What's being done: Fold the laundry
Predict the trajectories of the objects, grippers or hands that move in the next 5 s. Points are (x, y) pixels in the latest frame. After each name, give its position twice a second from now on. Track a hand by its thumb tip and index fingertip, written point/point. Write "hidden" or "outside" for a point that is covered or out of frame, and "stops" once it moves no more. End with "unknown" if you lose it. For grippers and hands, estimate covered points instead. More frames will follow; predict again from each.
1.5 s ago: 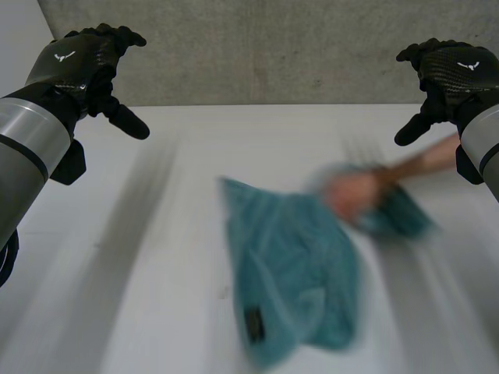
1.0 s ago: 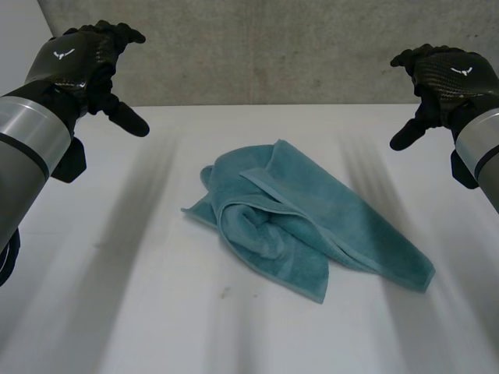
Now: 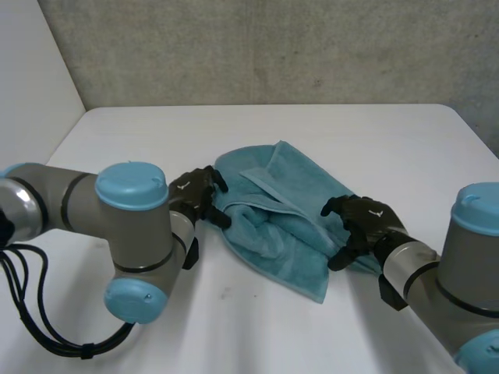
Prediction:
teal towel: (295, 217) (274, 198) (254, 179) (265, 189) (271, 191) (270, 191) (266, 195) (262, 199) (258, 201) (257, 200) (262, 205)
left robot hand: (228, 224)/(226, 190) (205, 207)/(208, 178) (183, 189)/(189, 167) (165, 208)/(176, 156) (171, 197)/(186, 170) (167, 198)/(177, 180) (155, 197)/(163, 180) (143, 195)/(149, 180) (134, 193)/(138, 179) (129, 192)/(131, 178) (126, 198)/(128, 186)
right robot hand: (331, 266)/(323, 213) (340, 228)/(330, 191) (348, 189)/(337, 169) (350, 220)/(338, 200) (353, 245)/(339, 225) (358, 239)/(343, 219) (367, 230)/(341, 206) (375, 222)/(339, 192) (380, 217)/(338, 187) (378, 218)/(339, 195) (389, 223)/(355, 205)

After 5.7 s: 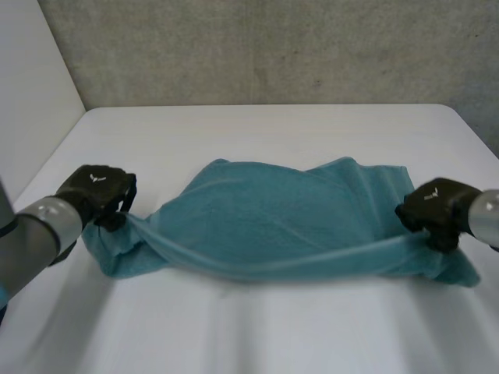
teal towel: (281, 224) (242, 35) (253, 192) (255, 191) (256, 191) (257, 194) (259, 197) (261, 197) (265, 184) (268, 172) (275, 196)
left robot hand: (121, 221)/(125, 210) outside (115, 203)/(116, 188) (100, 200)/(101, 185) (99, 202)/(99, 186) (85, 200)/(87, 184) (68, 196)/(72, 179) (60, 192)/(65, 175) (87, 188)/(91, 172) (114, 184)/(118, 168) (108, 209)/(117, 185)
right robot hand: (435, 244)/(407, 225) outside (391, 247)/(371, 223) (406, 223)/(375, 181) (391, 221)/(342, 187) (421, 213)/(381, 185) (463, 200)/(441, 178) (492, 189)/(482, 172) (462, 188)/(451, 168) (432, 187)/(419, 164) (454, 229)/(432, 205)

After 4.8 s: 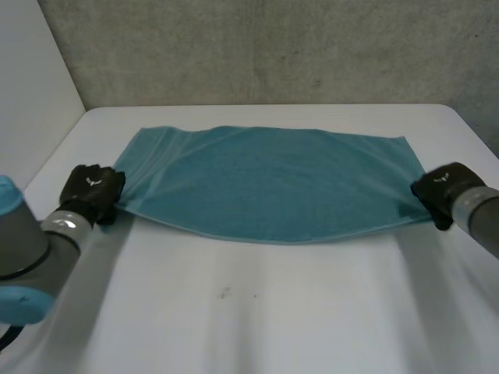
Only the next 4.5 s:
teal towel: (272, 182) (281, 215) (287, 210) (286, 207) (282, 206) (278, 206) (275, 205) (275, 205) (275, 205) (359, 213)
left robot hand: (111, 216)/(116, 199) (102, 200)/(119, 166) (135, 191)/(159, 135) (142, 162)/(172, 102) (128, 160)/(153, 100) (111, 166)/(129, 107) (110, 179)/(124, 118) (130, 204)/(147, 136) (132, 209)/(149, 141) (128, 206)/(145, 137)
right robot hand: (441, 226)/(425, 205) (473, 234)/(444, 204) (450, 191)/(436, 159) (451, 182)/(436, 130) (449, 197)/(432, 141) (445, 214)/(426, 158) (441, 231)/(422, 181) (437, 249)/(423, 210) (439, 252)/(426, 229) outside

